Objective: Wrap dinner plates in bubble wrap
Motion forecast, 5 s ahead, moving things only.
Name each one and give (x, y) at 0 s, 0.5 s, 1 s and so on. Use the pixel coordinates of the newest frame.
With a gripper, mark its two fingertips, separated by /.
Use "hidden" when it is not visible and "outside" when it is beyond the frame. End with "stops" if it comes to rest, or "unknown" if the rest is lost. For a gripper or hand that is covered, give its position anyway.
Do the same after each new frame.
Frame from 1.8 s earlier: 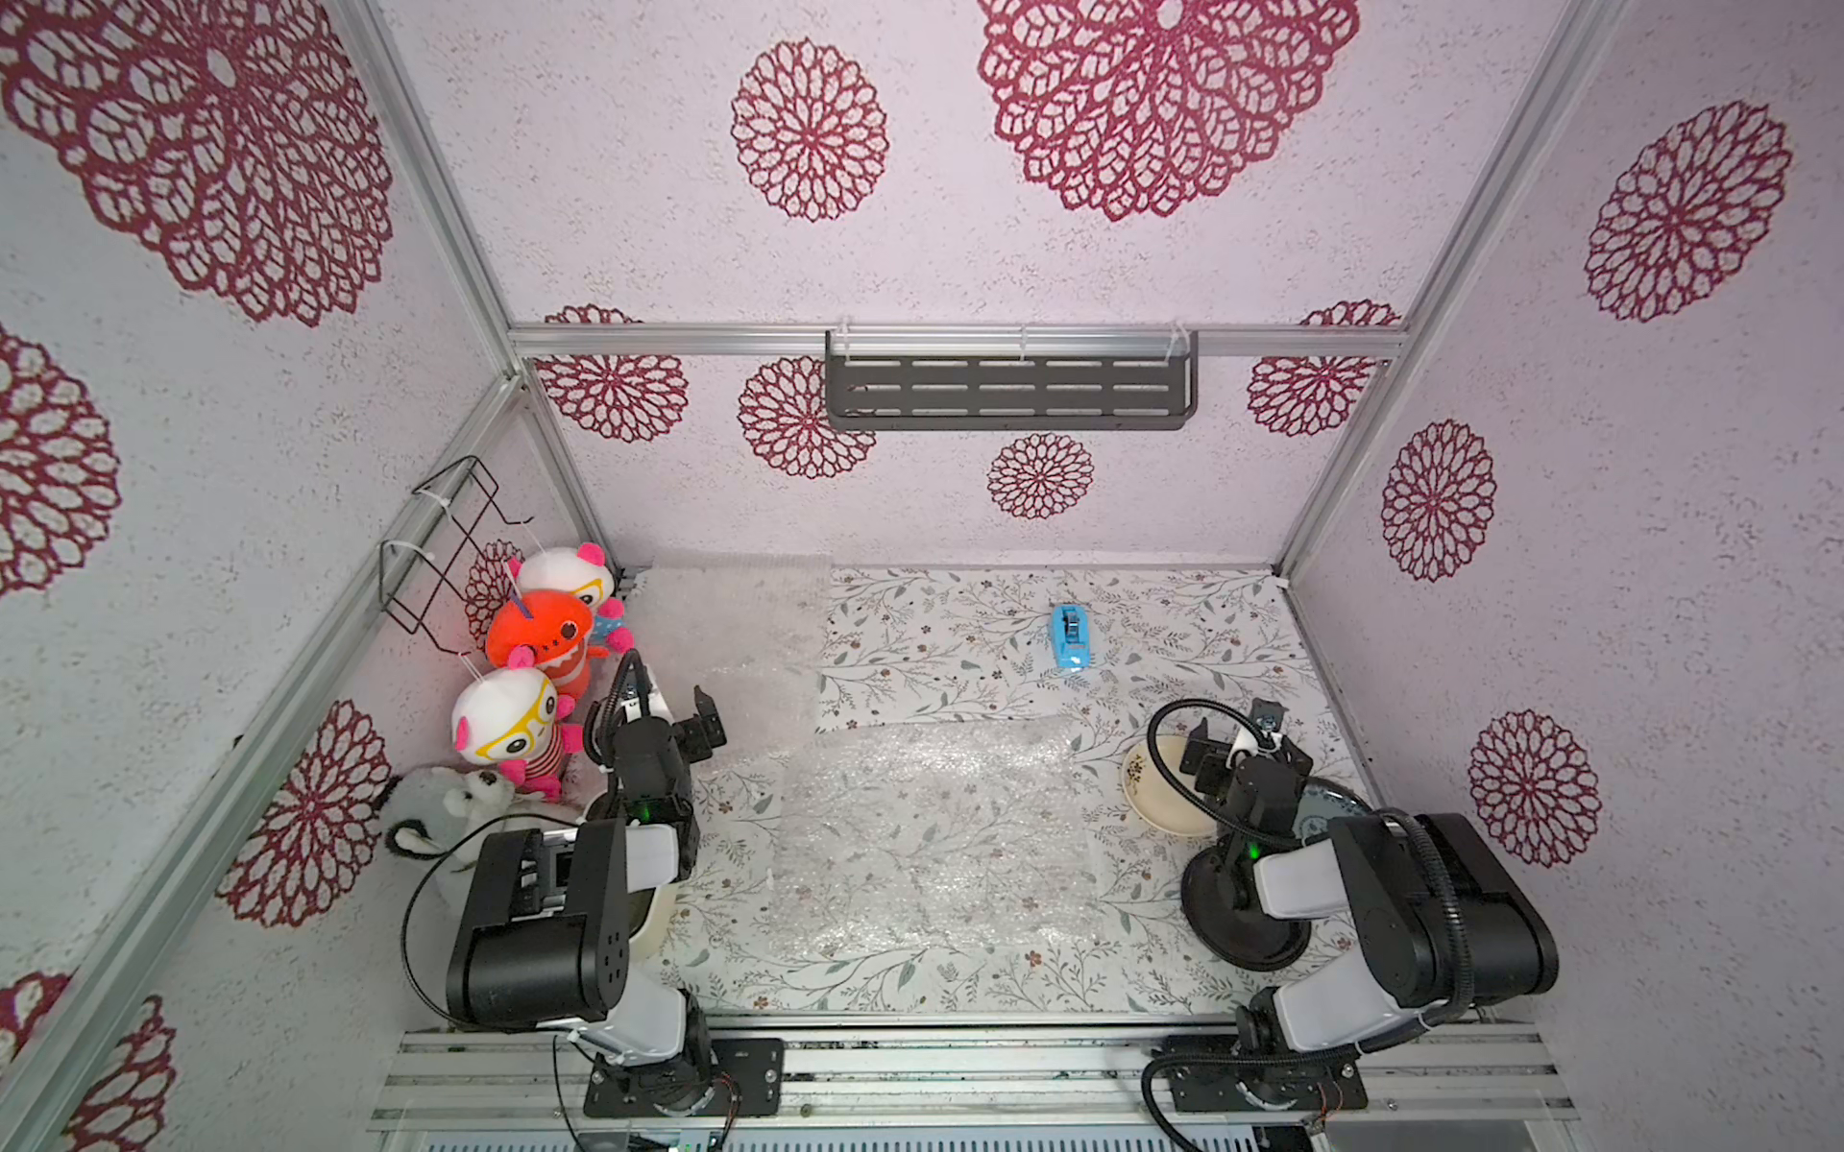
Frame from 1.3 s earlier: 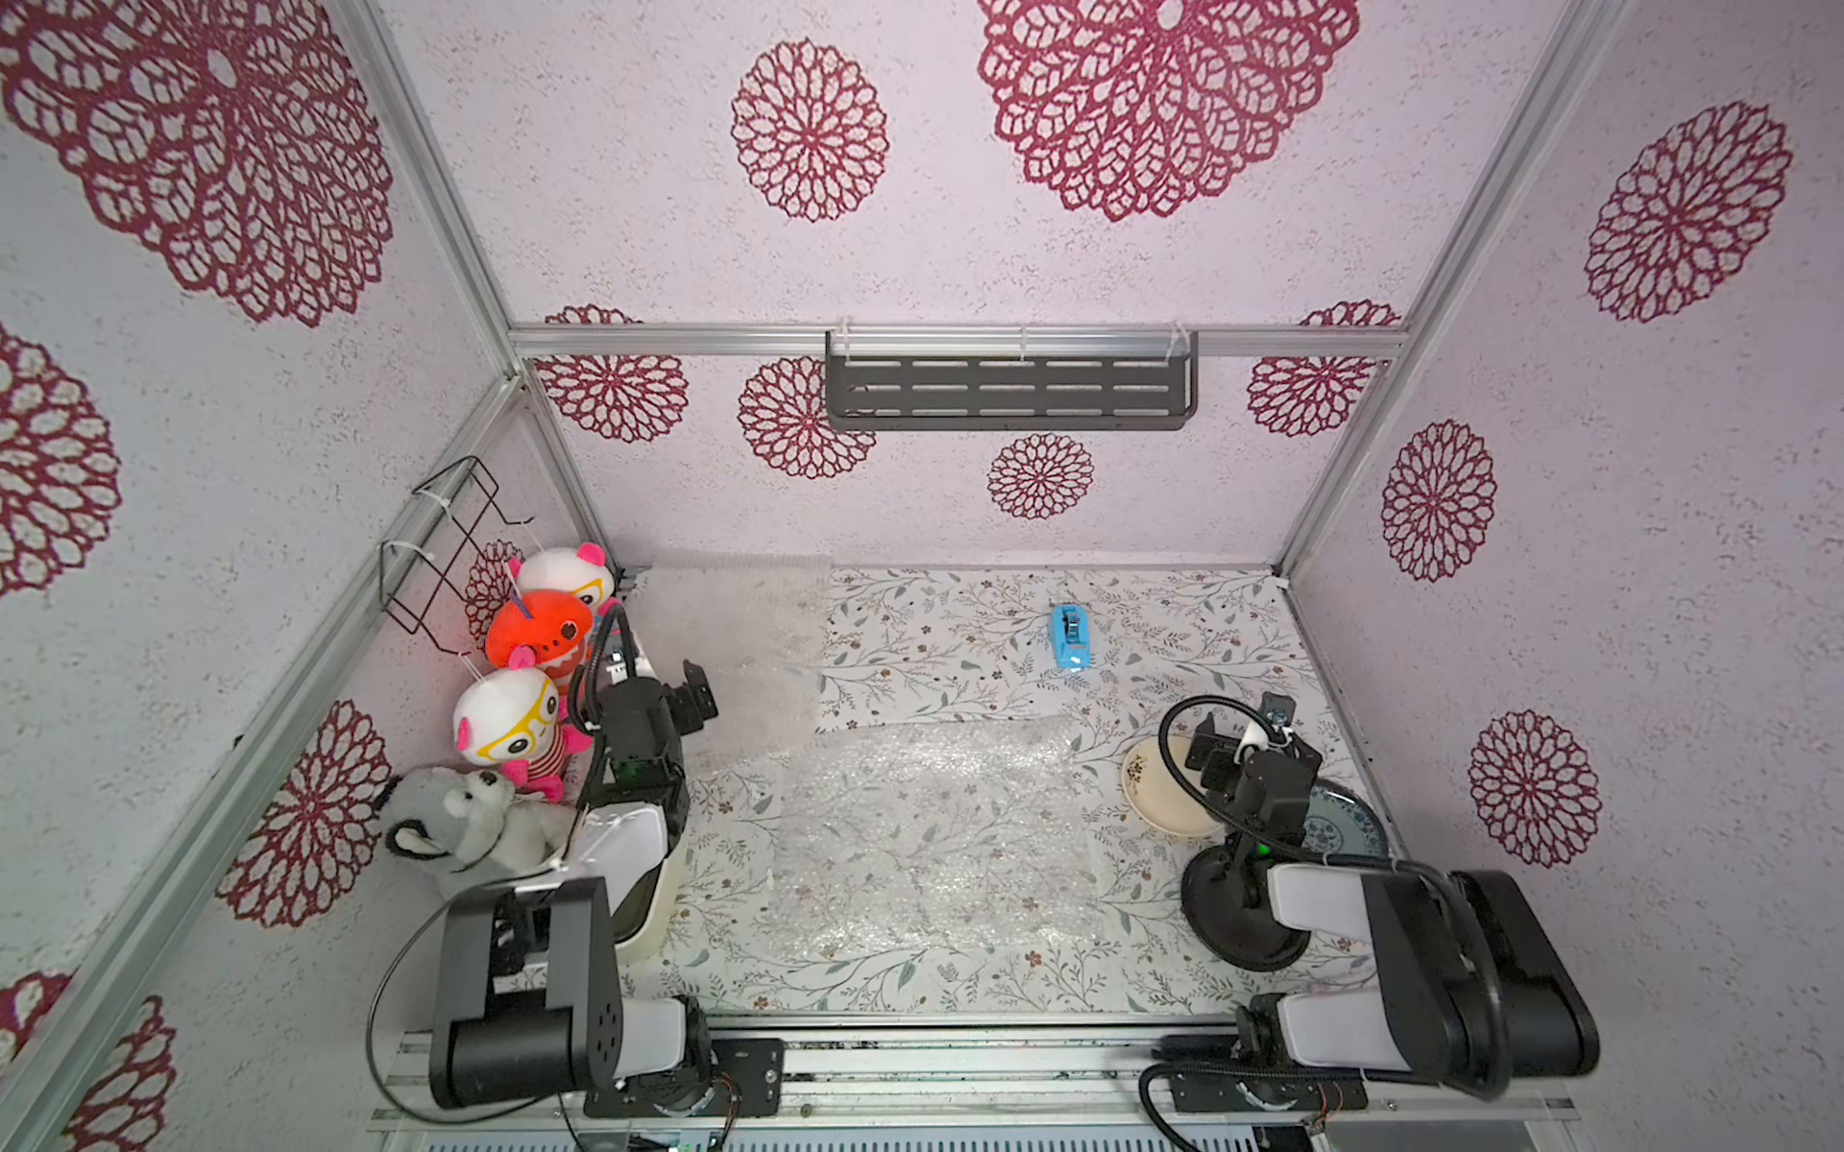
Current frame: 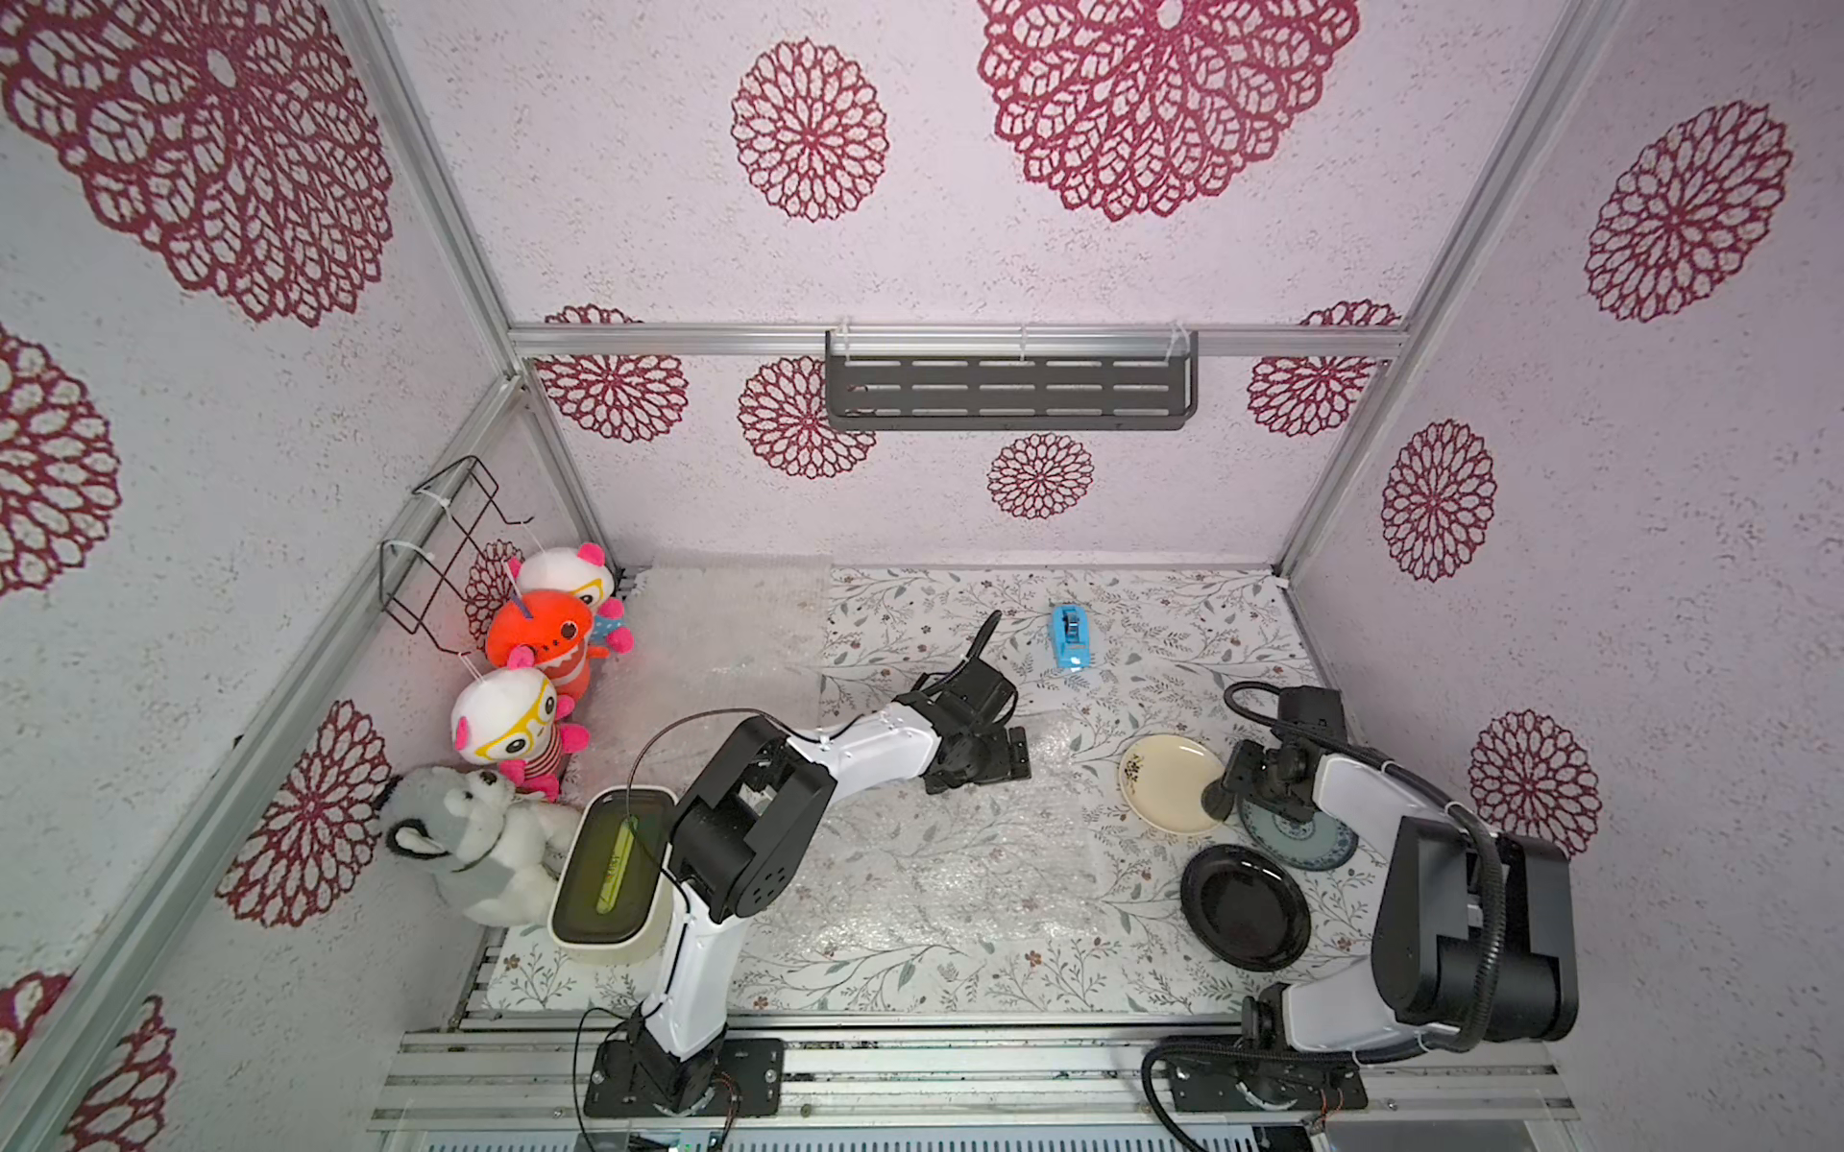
cream plate: (1173, 783) (1170, 782) (1168, 781) (1134, 765) (1056, 743) (999, 781) (981, 796) (959, 801) stops
clear bubble wrap sheet: (936, 824) (941, 813) (945, 802) (948, 795) (948, 795) (948, 795) (948, 795) (948, 795) (953, 790) (964, 786) (977, 785)
robot's left gripper: (959, 776)/(1022, 763) (969, 766)/(1032, 753) (999, 745)/(1061, 737) (956, 723)/(1025, 714) (764, 897)/(828, 855) (818, 891)/(854, 866) (835, 873)/(837, 873) (843, 873)/(845, 872) (883, 794)/(884, 794) (893, 806)/(895, 806) (903, 801)/(912, 795)
robot's right gripper: (1228, 775)/(1269, 794) (1198, 783)/(1239, 805) (1195, 806)/(1228, 828) (1214, 782)/(1218, 785) (1092, 746)/(1095, 748) (1053, 768)/(1056, 769) (1020, 784)/(1023, 785) (994, 788)/(997, 789) (989, 776)/(1027, 780) (898, 842)/(926, 808) (909, 811)/(910, 809)

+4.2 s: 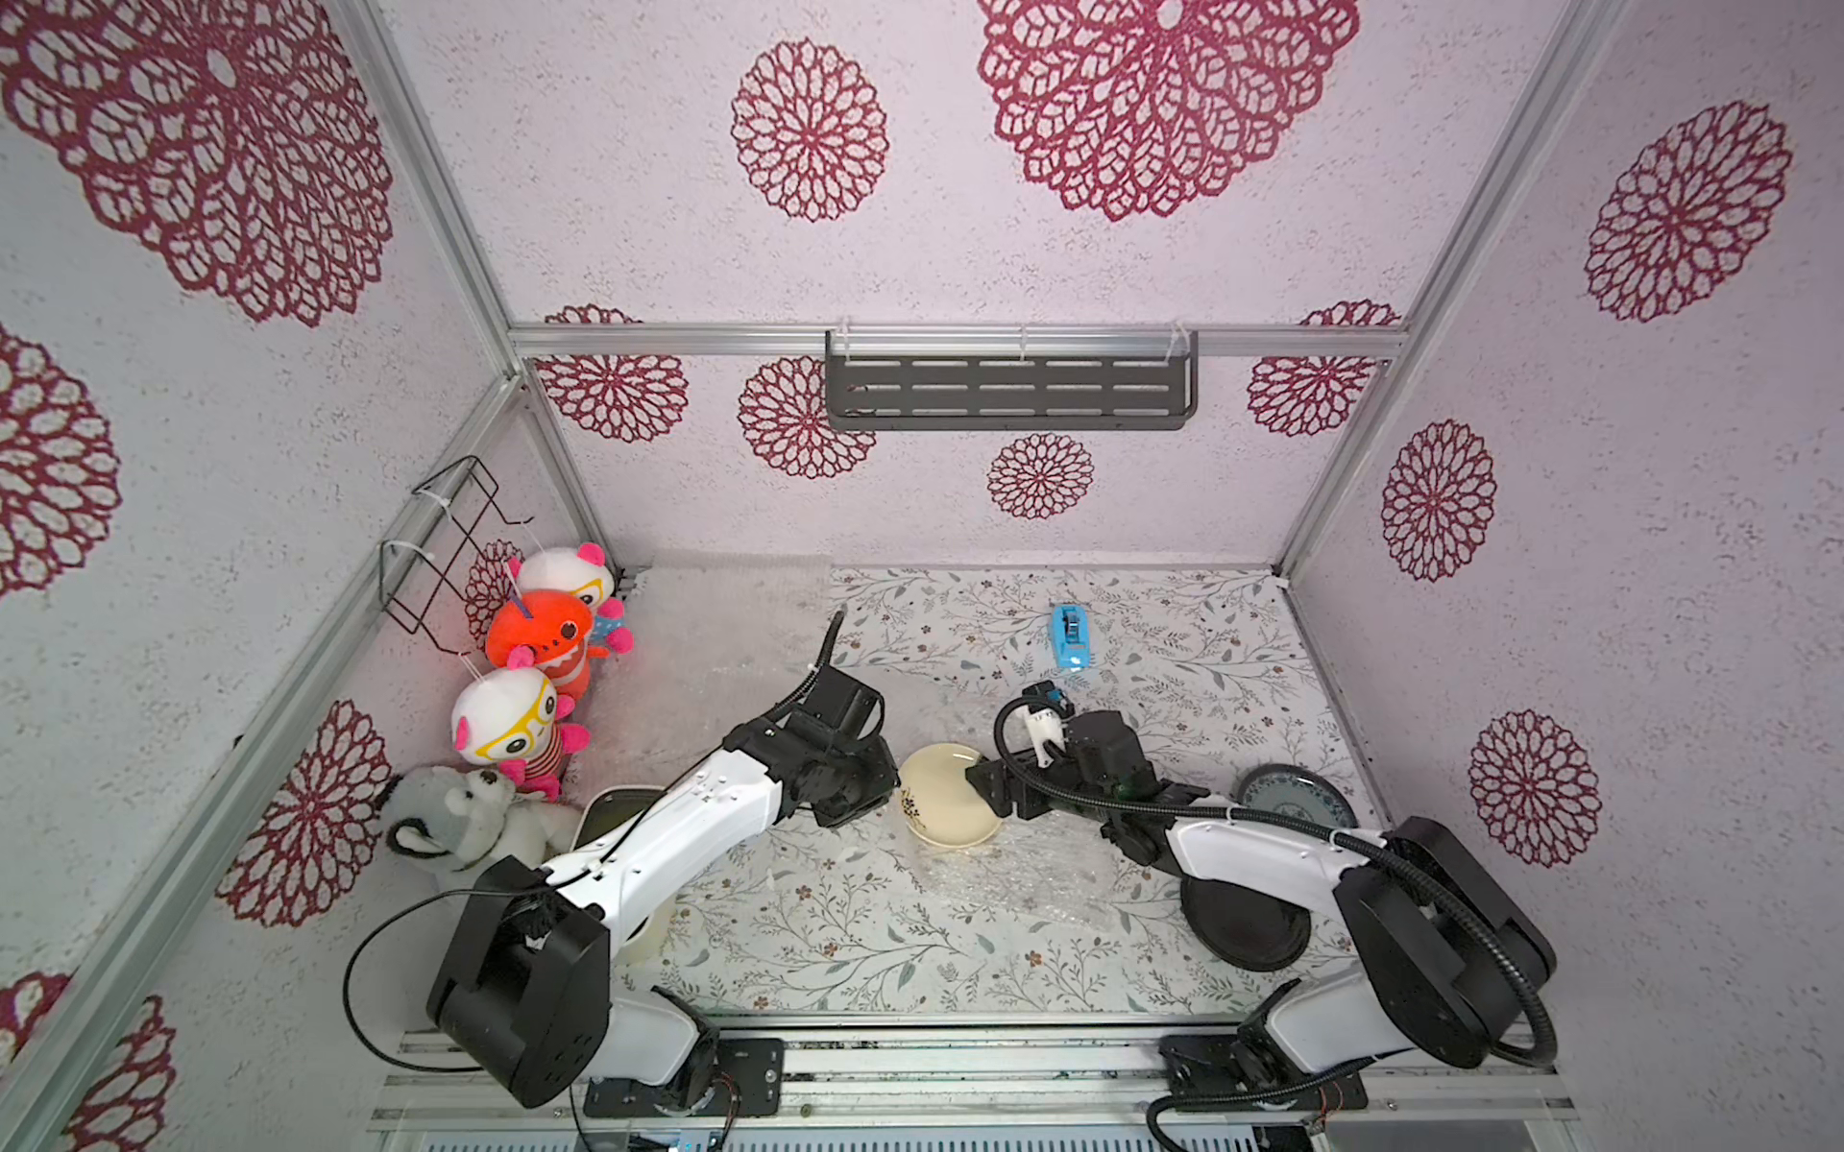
clear bubble wrap sheet: (957, 786) (968, 786) (983, 785) (997, 782) (1004, 779) (1006, 778) (1006, 773) (1006, 766) stops
robot's left gripper: (890, 794)/(891, 793) (898, 804)/(899, 803) (884, 808)/(928, 783) (934, 784)/(960, 776) (968, 776)/(985, 771) (971, 777)/(972, 777) (972, 777)/(973, 776) (975, 776)/(984, 774) (970, 778)/(999, 775) (978, 796)/(1004, 798) (979, 794)/(982, 794)
robot's right gripper: (965, 777)/(1006, 762) (892, 842)/(914, 815) (946, 800)/(948, 799) (972, 794)/(974, 794) (984, 782)/(1013, 764) (1026, 905)/(1031, 858) (1012, 860)/(1012, 857) (1000, 804)/(1000, 802) (1001, 784)/(1002, 781) (994, 780)/(994, 777) (1045, 738)/(1080, 712)

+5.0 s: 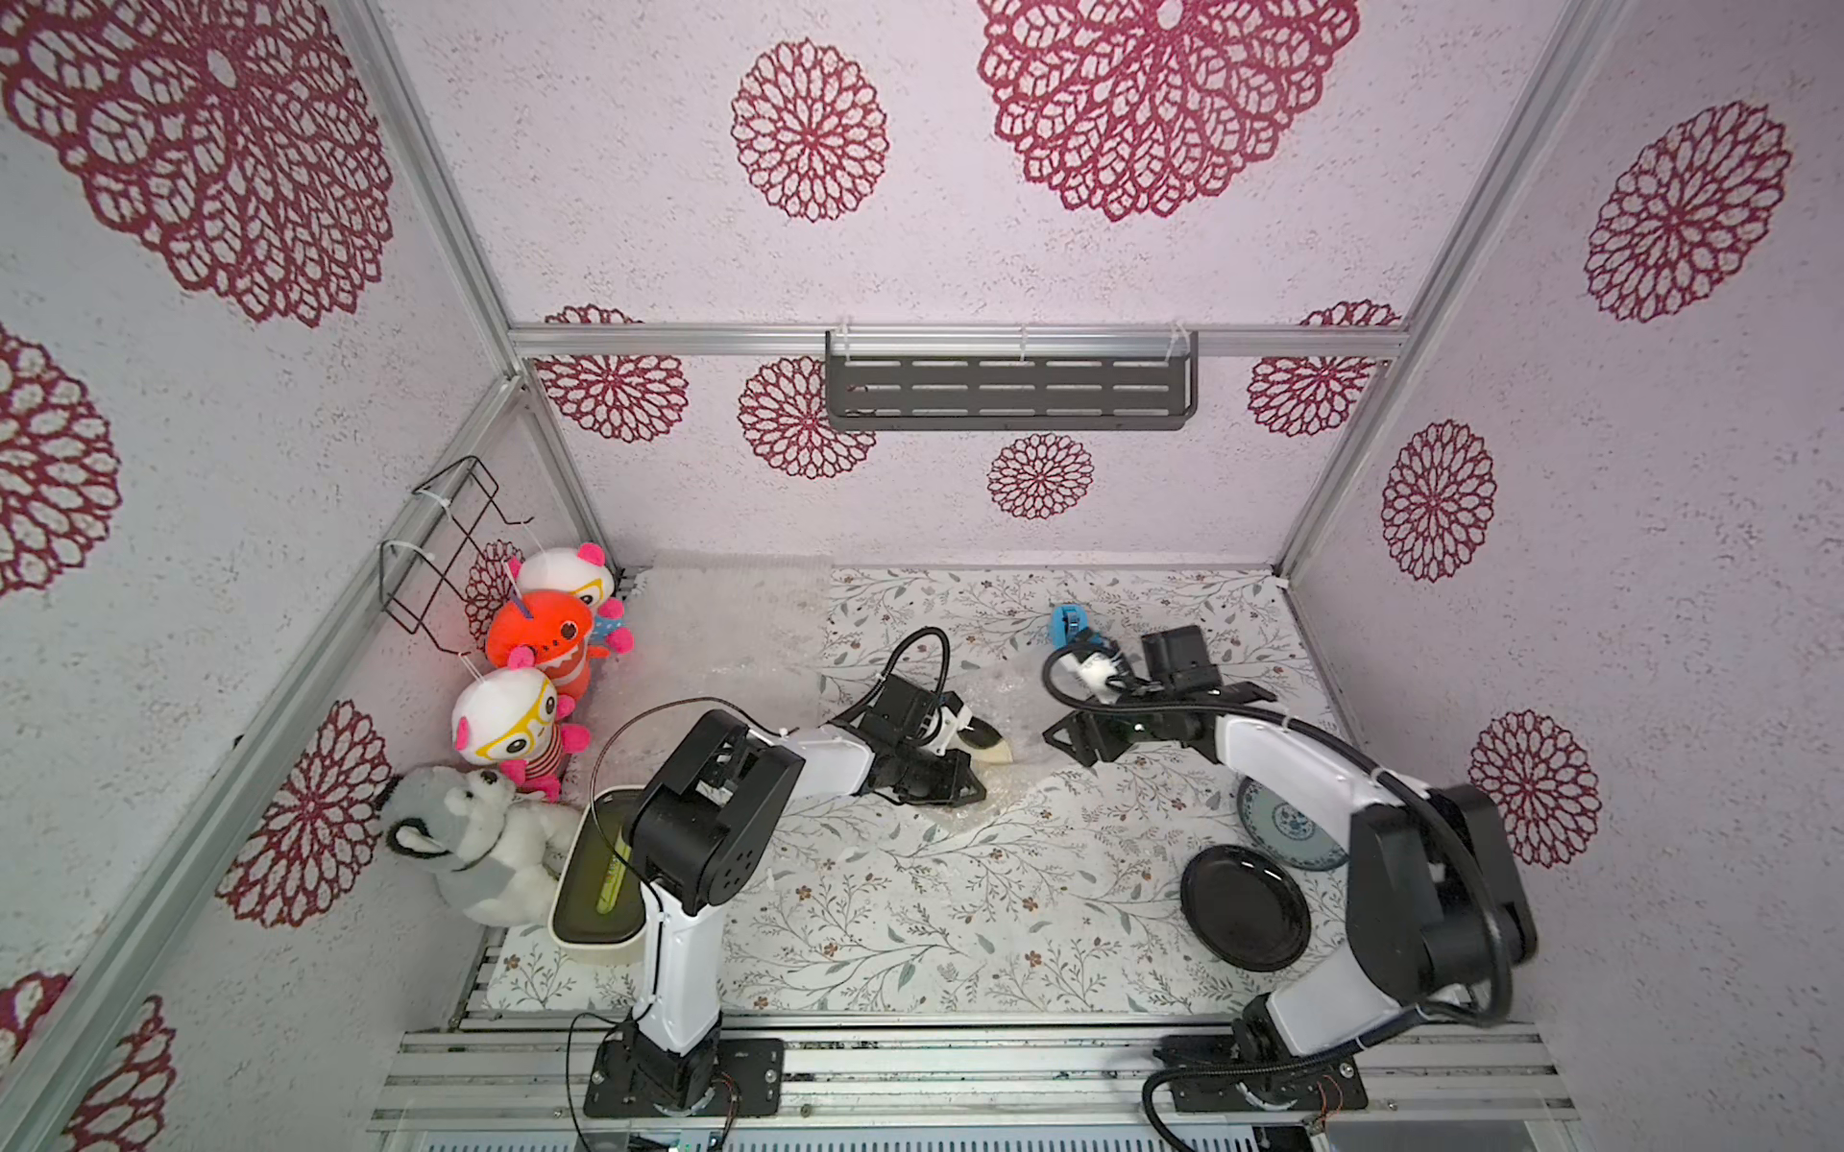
clear bubble wrap sheet: (1000, 755) (1000, 755) (1000, 753) (1000, 749) (996, 745) (981, 746) (955, 754) (948, 757) (953, 761) (957, 766) (949, 780)
robot's left gripper: (979, 794)/(982, 794) (979, 794)/(983, 793) (980, 793)/(986, 792) (975, 792)/(980, 791) (975, 792)/(978, 791) (968, 787)/(970, 786) (962, 782)/(968, 779) (941, 769)/(944, 767) (969, 789)/(972, 788) (977, 802)/(979, 801) (945, 781)/(969, 769)
robot's right gripper: (1045, 738)/(1080, 712) (1107, 730)/(1166, 747) (1043, 779)/(1068, 786) (1106, 731)/(1124, 744) (1072, 728)/(1095, 747) (1031, 711)/(1033, 711) (962, 781)/(964, 781) (974, 778)/(976, 778) (970, 754)/(972, 754) (961, 763)/(963, 763) (962, 796)/(964, 796)

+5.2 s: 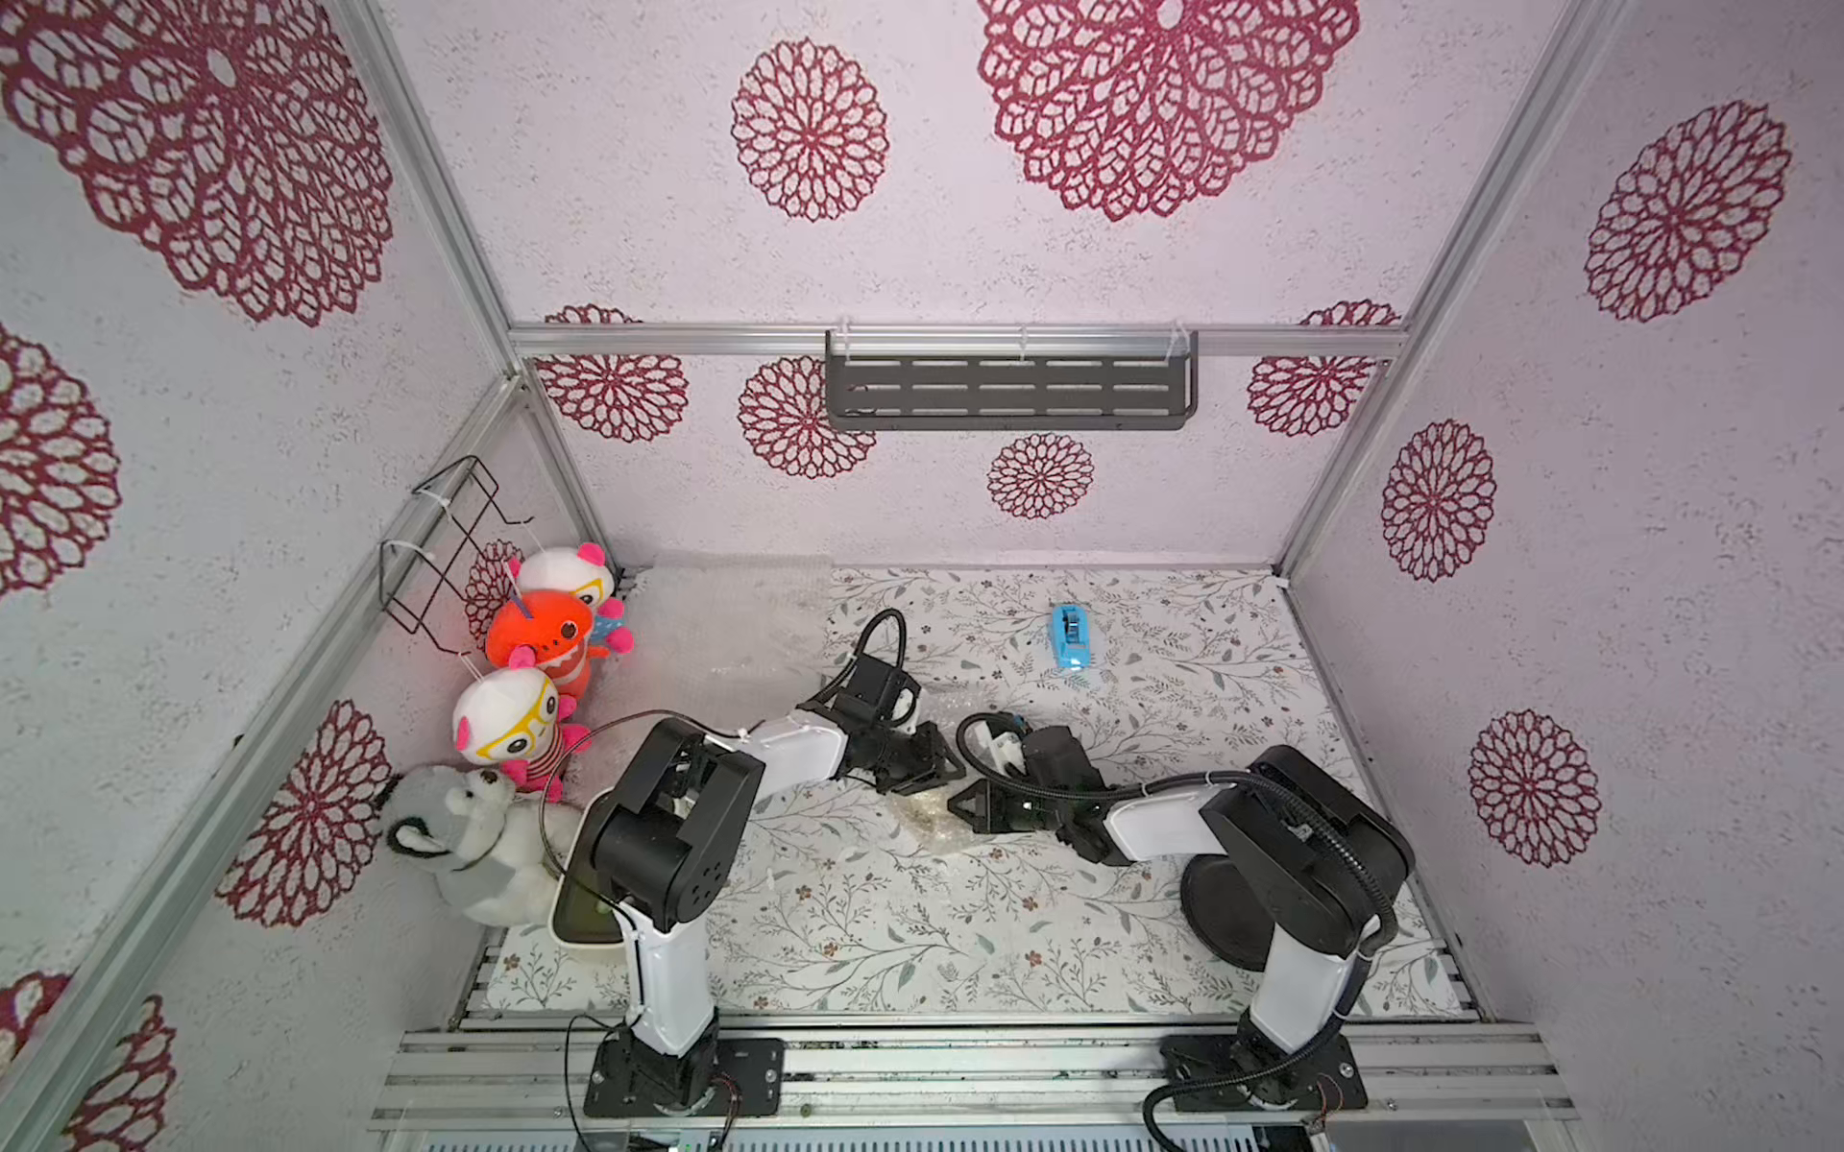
robot's left gripper: (948, 779)/(963, 772) (936, 796)/(939, 795) (936, 797)/(939, 796) (932, 802)/(942, 795) (893, 737)/(912, 724) (934, 808)/(941, 804) (936, 804)/(940, 802) (931, 806)/(943, 798) (817, 766)/(868, 738) (871, 716)/(872, 715) (953, 829)/(956, 830)
robot's right gripper: (947, 807)/(949, 807) (971, 742)/(1008, 734) (952, 740)/(954, 738) (952, 799)/(952, 797) (948, 815)/(948, 813) (945, 816)/(945, 813) (948, 743)/(962, 725) (937, 796)/(941, 795) stops

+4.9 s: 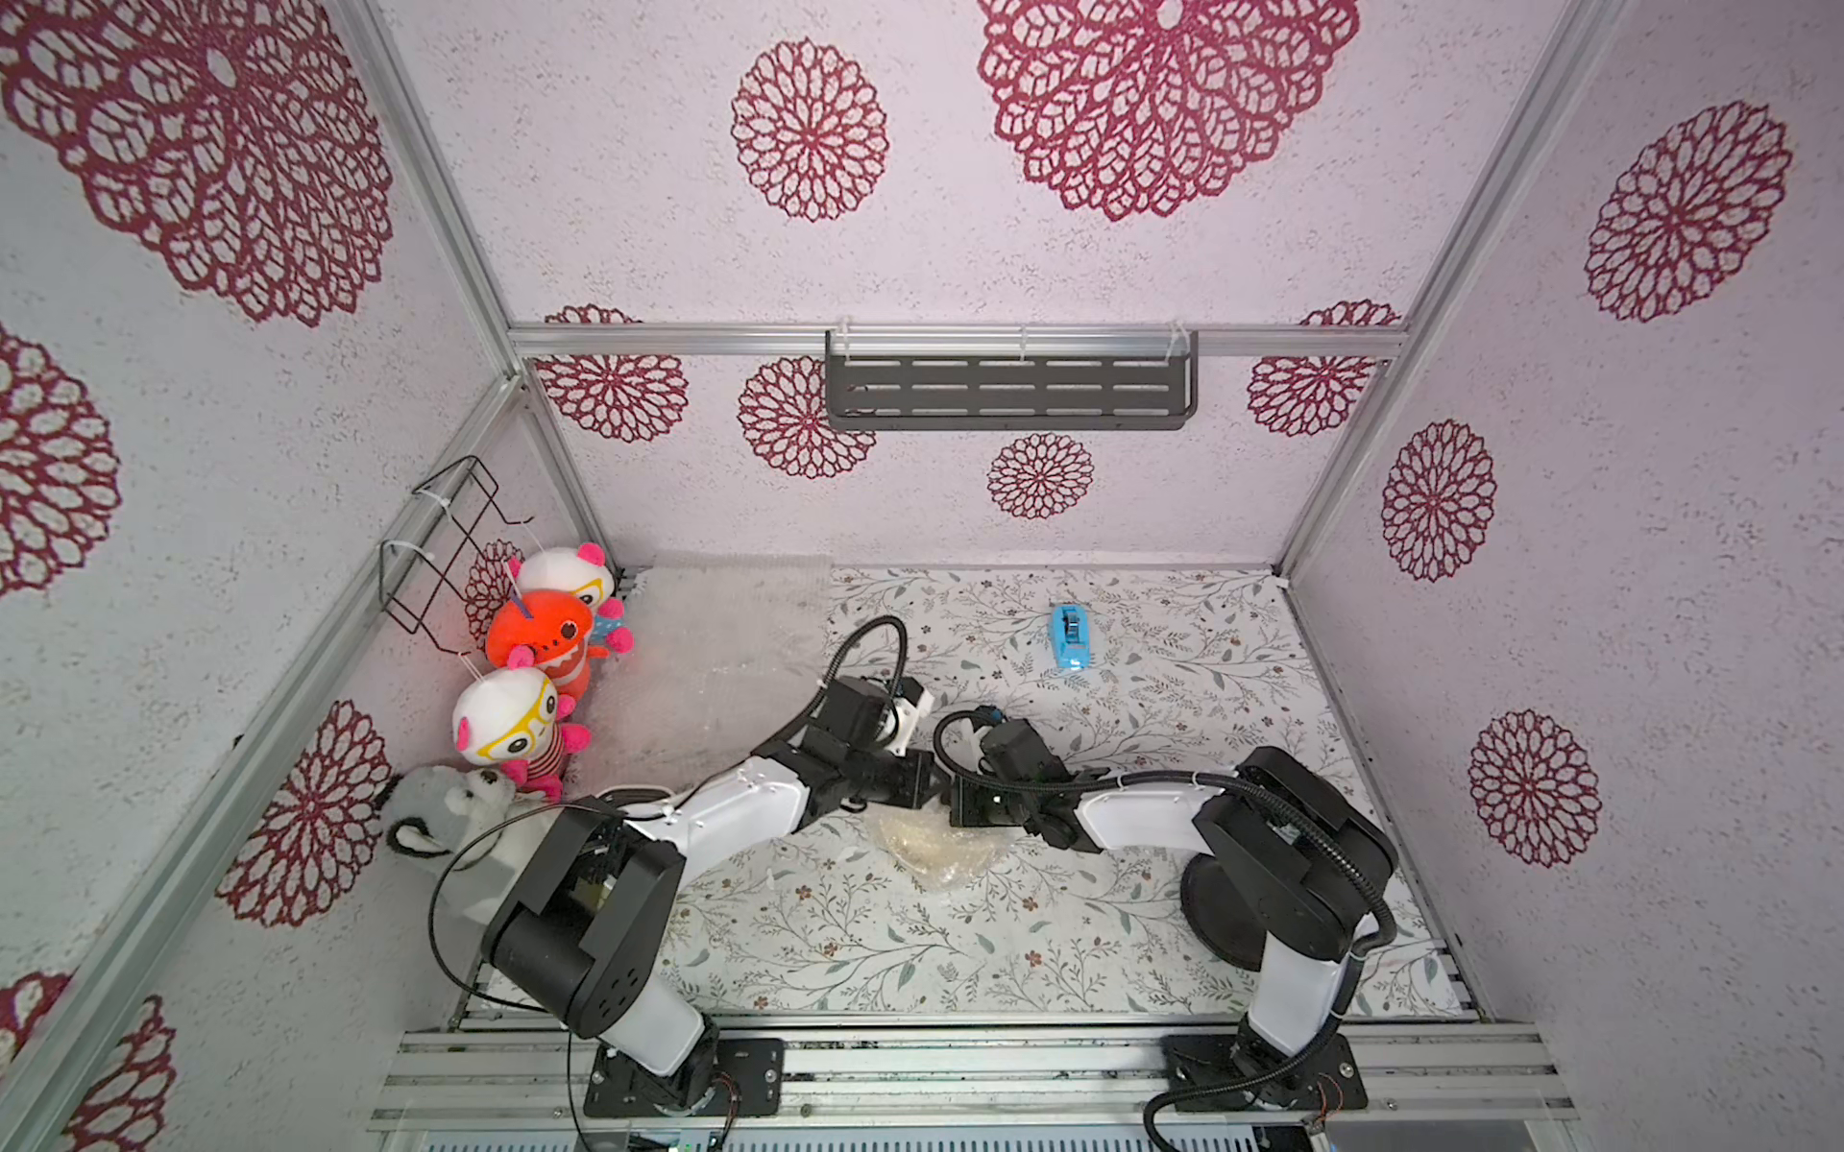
cream plate: (936, 824) (965, 832) (977, 835) (974, 830) (976, 827) (977, 827) hidden (975, 812) (983, 809) stops
clear bubble wrap sheet: (936, 818) (965, 828) (977, 832) (974, 830) (976, 827) (977, 827) (976, 818) (973, 809) (982, 808) (991, 807) (997, 811)
robot's left gripper: (946, 782)/(949, 783) (981, 844)/(983, 845) (985, 837)/(986, 838) (976, 824)/(977, 825) (979, 829)/(980, 830) (982, 829)/(985, 833) (1025, 839)/(1071, 894) (1025, 904)/(1033, 911) (1002, 893)/(1003, 893) (967, 854)/(969, 855) (986, 733)/(987, 733)
robot's right gripper: (943, 801)/(945, 802) (971, 795)/(988, 798) (1045, 880)/(1051, 879) (994, 863)/(1002, 862) (1005, 768)/(1025, 775) (972, 802)/(978, 805) (983, 805)/(984, 806) (988, 802)/(990, 803) (996, 795)/(998, 796) stops

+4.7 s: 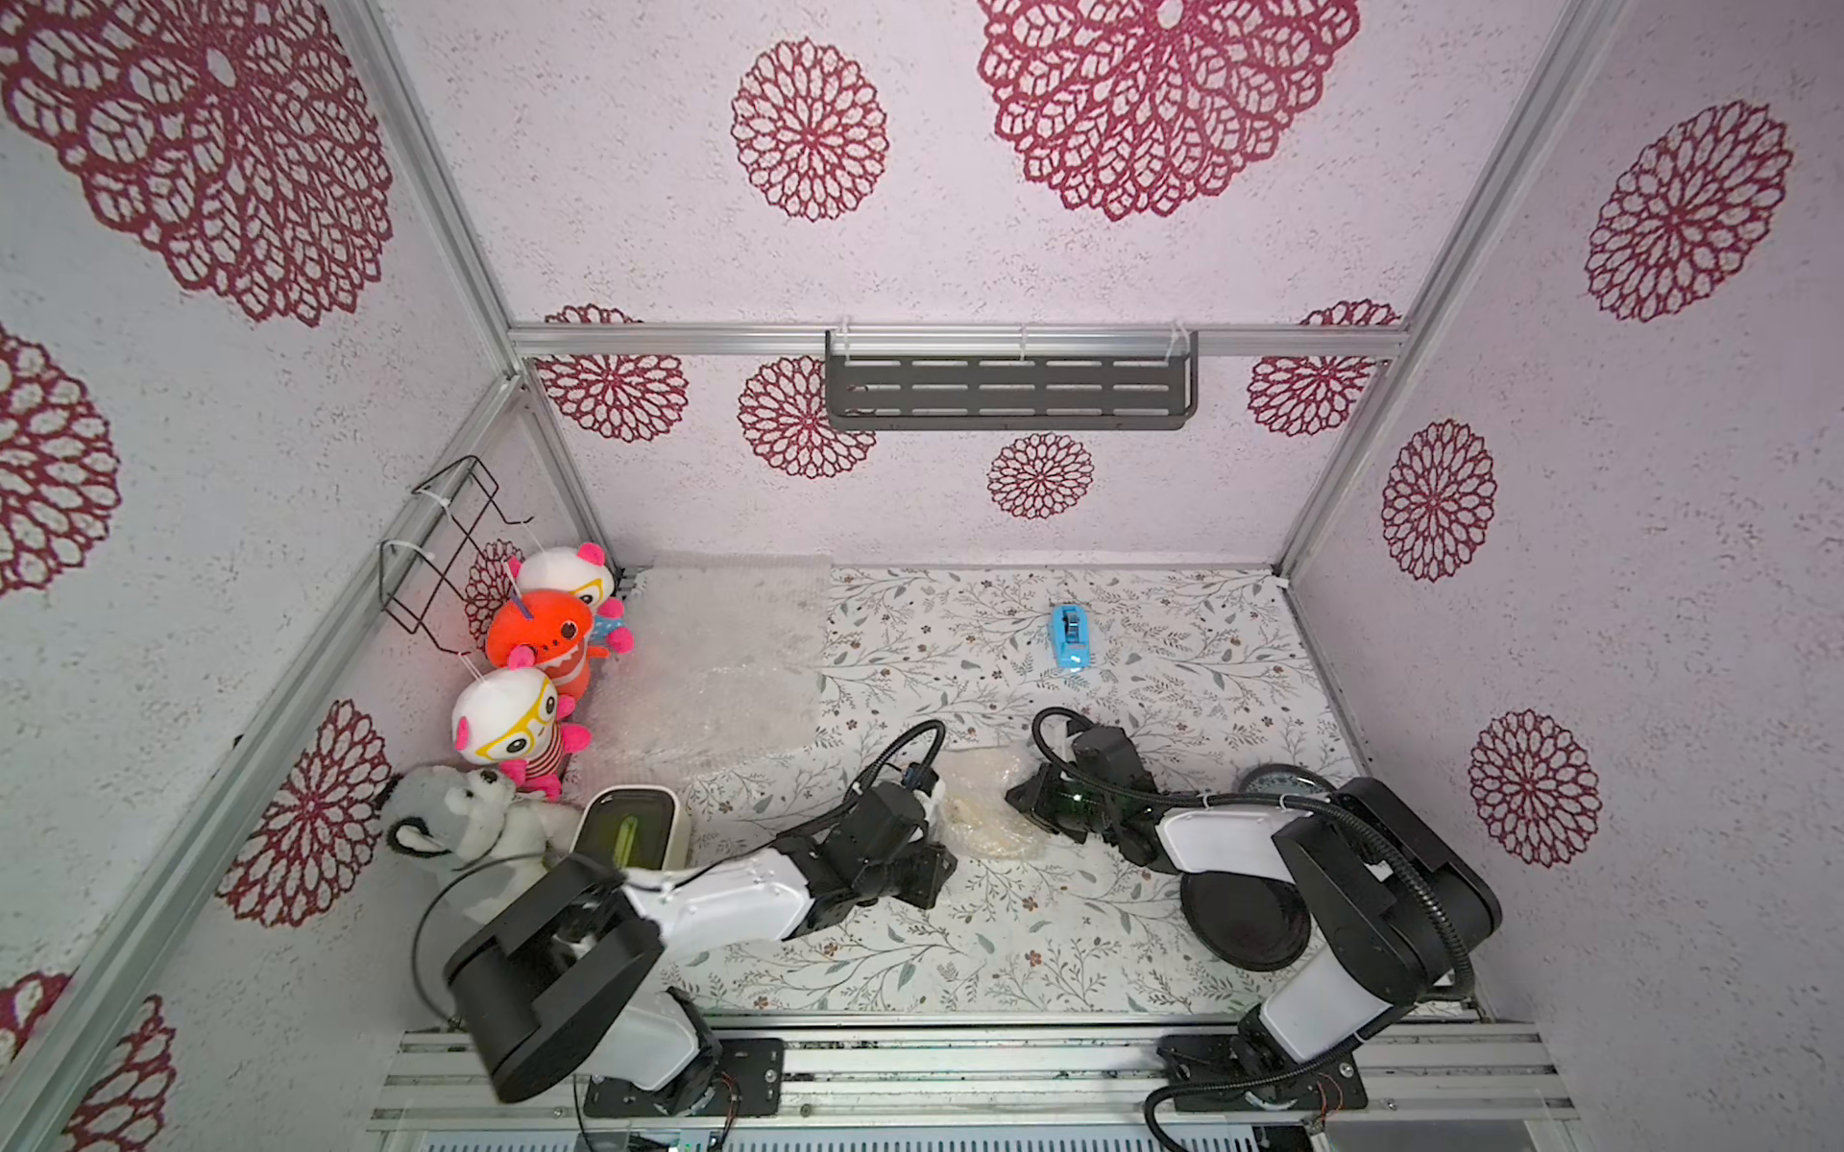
robot's left gripper: (938, 858)/(956, 864) (1001, 757)/(1002, 757) (1000, 837)/(1001, 837) (1001, 840)/(1002, 840) (977, 825)/(978, 825) (986, 843)/(987, 844) (981, 838)/(982, 838) (980, 839)/(984, 838) (969, 810)/(970, 810) (965, 828)/(966, 828) (967, 827)/(968, 827)
robot's right gripper: (1008, 798)/(1009, 798) (1010, 798)/(1011, 799) (1038, 769)/(1052, 777) (1009, 787)/(1014, 791) (1019, 799)/(1022, 803) (1013, 800)/(1016, 804) (1061, 726)/(1079, 736) (981, 805)/(992, 807) (985, 804)/(995, 807) (1068, 709)/(1092, 720) (1072, 682)/(1099, 693)

